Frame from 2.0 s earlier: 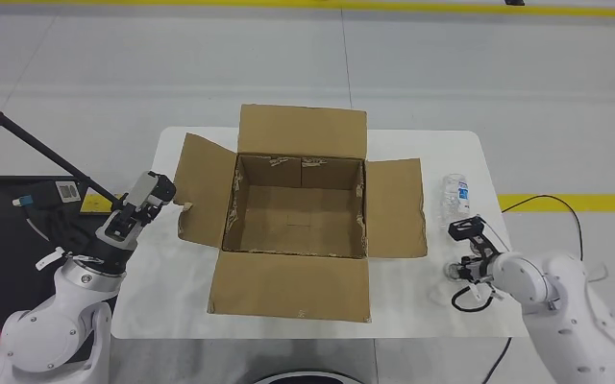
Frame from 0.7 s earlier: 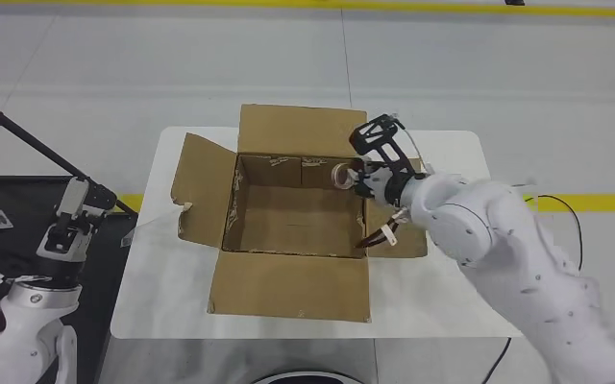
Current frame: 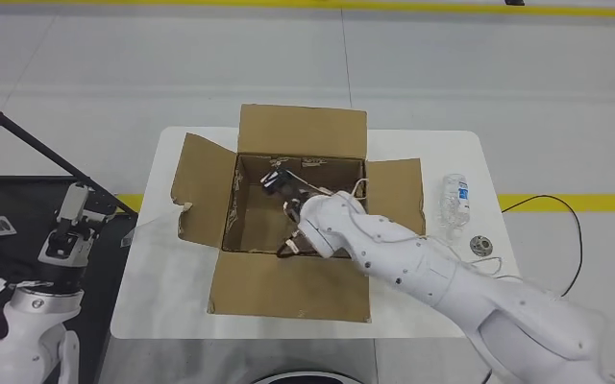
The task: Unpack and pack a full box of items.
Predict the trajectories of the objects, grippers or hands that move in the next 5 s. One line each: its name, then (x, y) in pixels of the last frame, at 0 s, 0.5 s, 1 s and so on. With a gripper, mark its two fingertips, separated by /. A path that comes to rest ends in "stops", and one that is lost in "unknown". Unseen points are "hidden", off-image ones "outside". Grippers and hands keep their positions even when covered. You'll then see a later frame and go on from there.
metal flange: (481, 246) (481, 246) (481, 246) (481, 246) (481, 246) (481, 246) (481, 246) (479, 245) (479, 245) (485, 221) (476, 184)
robot's left gripper: (101, 195)/(76, 187) (109, 192)/(87, 185) (107, 192)/(83, 186) (119, 189)/(99, 183) (129, 184)/(111, 179) stops
robot's right gripper: (297, 201)/(297, 200) (304, 212)/(308, 208) (294, 217)/(310, 199) (311, 213)/(341, 185) (460, 205)/(517, 193) (476, 235)/(526, 233) (469, 242)/(504, 241) (473, 243)/(492, 243) (473, 243)/(489, 243) (481, 231)/(491, 231) (483, 172)/(490, 171)

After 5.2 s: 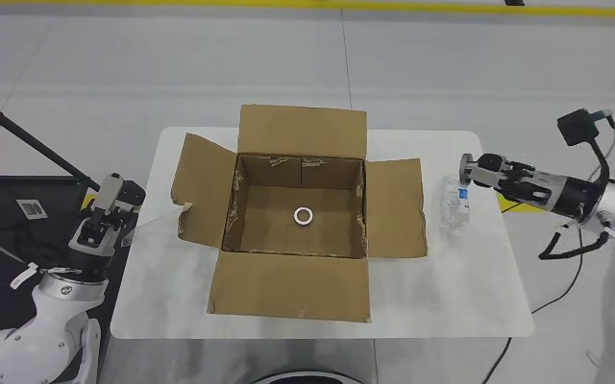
metal flange: (467, 170) (442, 171) (392, 191) (343, 212) (324, 221) stops
clear plastic water bottle: (455, 204) (455, 204) (455, 204) (455, 204) (455, 204) (455, 204) hidden (455, 204) (456, 203) (457, 203) (460, 191)
robot's right gripper: (468, 169)/(472, 165) (445, 172)/(443, 165) (333, 200)/(339, 193) (311, 218)/(317, 210) (321, 223)/(327, 216) (318, 224)/(328, 212) (316, 216)/(332, 196) (431, 174)/(491, 153) (452, 188)/(507, 187) (439, 199)/(486, 197) (448, 197)/(468, 196)

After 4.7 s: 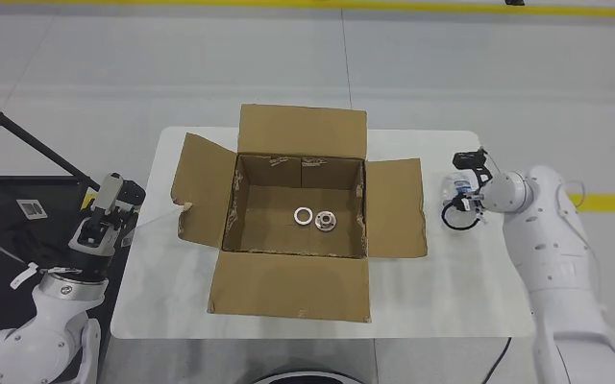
clear plastic water bottle: (457, 203) (461, 183) (443, 143) (344, 164) (297, 196) (293, 218) (296, 228) stops
robot's left gripper: (129, 184)/(113, 178) (129, 184)/(113, 178) (129, 184)/(113, 178) (129, 184)/(113, 178) (129, 184)/(113, 178) (129, 184)/(113, 178) (129, 184)/(113, 178) (113, 188)/(104, 180) (154, 196)/(155, 186) (177, 194)/(183, 185) (217, 199)/(236, 195)
robot's right gripper: (442, 203)/(476, 201) (455, 180)/(470, 180) (435, 143)/(452, 137) (332, 163)/(348, 149) (283, 199)/(293, 183) (291, 229)/(296, 213) (291, 238)/(299, 212) (278, 235)/(302, 184) (313, 216)/(350, 161) (354, 201)/(390, 156) (392, 191)/(418, 161)

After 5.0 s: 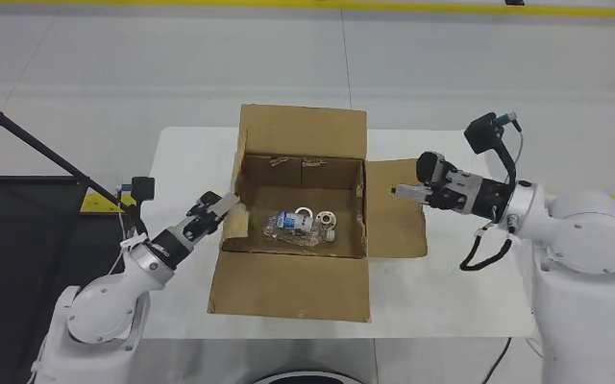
cardboard box: (307, 212) (307, 212) (305, 212) (298, 213) (296, 213) (296, 213) (296, 213) (296, 211) (297, 203) (298, 192) (297, 200)
robot's left gripper: (217, 199)/(236, 195) (241, 206)/(267, 201) (243, 209)/(271, 203) (243, 211)/(269, 205) (227, 201)/(249, 194) (197, 239)/(201, 234) (214, 303)/(218, 310) (228, 302)/(222, 322) (226, 283)/(208, 307) (223, 238)/(192, 239) (231, 212)/(220, 202)
robot's right gripper: (392, 191)/(418, 161) (422, 194)/(432, 190) (403, 203)/(402, 194) (348, 212)/(355, 195) (314, 225)/(336, 200) (321, 219)/(340, 189) (329, 195)/(350, 173) (351, 130)/(376, 139) (342, 121)/(369, 137) (341, 114)/(361, 131) (369, 120)/(368, 134)

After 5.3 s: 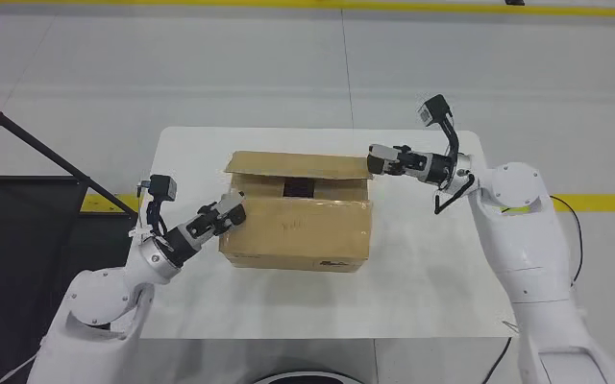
clear packing tape strip: (174, 219) (174, 219) (174, 219) (174, 219) (174, 219) (176, 216) (178, 208) (181, 194) (184, 180) (210, 175) (236, 171)
robot's left gripper: (238, 207)/(240, 194) (245, 201)/(261, 189) (224, 184)/(235, 174) (189, 184)/(188, 167) (185, 220)/(174, 196) (194, 236)/(185, 206) (192, 208)/(168, 181) (160, 175)/(134, 152) (161, 150)/(144, 129) (190, 139)/(188, 123) (247, 137)/(269, 123)
robot's right gripper: (370, 148)/(368, 157) (342, 170)/(353, 182) (336, 186)/(349, 198) (336, 185)/(348, 199) (336, 185)/(348, 199) (336, 185)/(348, 199) (336, 185)/(348, 199) (339, 181)/(349, 194) (347, 181)/(355, 192) (370, 183)/(372, 192) (386, 185)/(384, 195)

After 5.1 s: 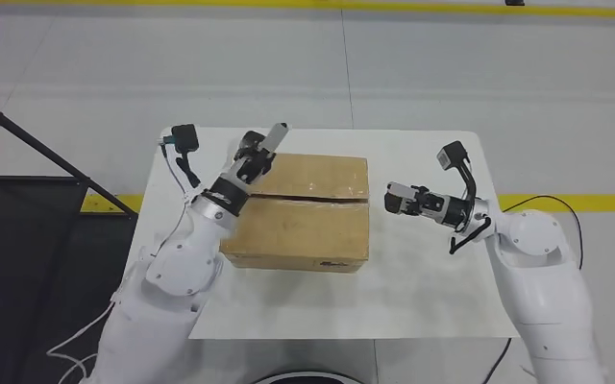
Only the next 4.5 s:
cardboard box: (296, 211) (296, 211) (296, 211) (296, 211) (296, 211) (296, 211) (296, 211) (296, 211) (305, 212) (313, 213)
clear packing tape strip: (241, 170) (269, 177) (283, 183) (290, 190) (296, 195) (298, 198) (298, 198) (298, 198) (306, 198) (313, 200)
robot's left gripper: (259, 138)/(284, 126) (297, 149)/(331, 140) (322, 155)/(361, 147) (337, 161)/(379, 155) (353, 168)/(397, 163) (355, 153)/(398, 147) (231, 147)/(239, 132) (195, 192)/(194, 173) (226, 199)/(230, 184) (238, 204)/(241, 190)
robot's right gripper: (389, 185)/(386, 196) (402, 191)/(397, 202) (416, 200)/(408, 210) (424, 202)/(413, 212) (431, 205)/(418, 215) (436, 207)/(421, 212) (413, 174)/(384, 192) (366, 179)/(357, 194) (336, 169)/(342, 193) (317, 171)/(327, 197)

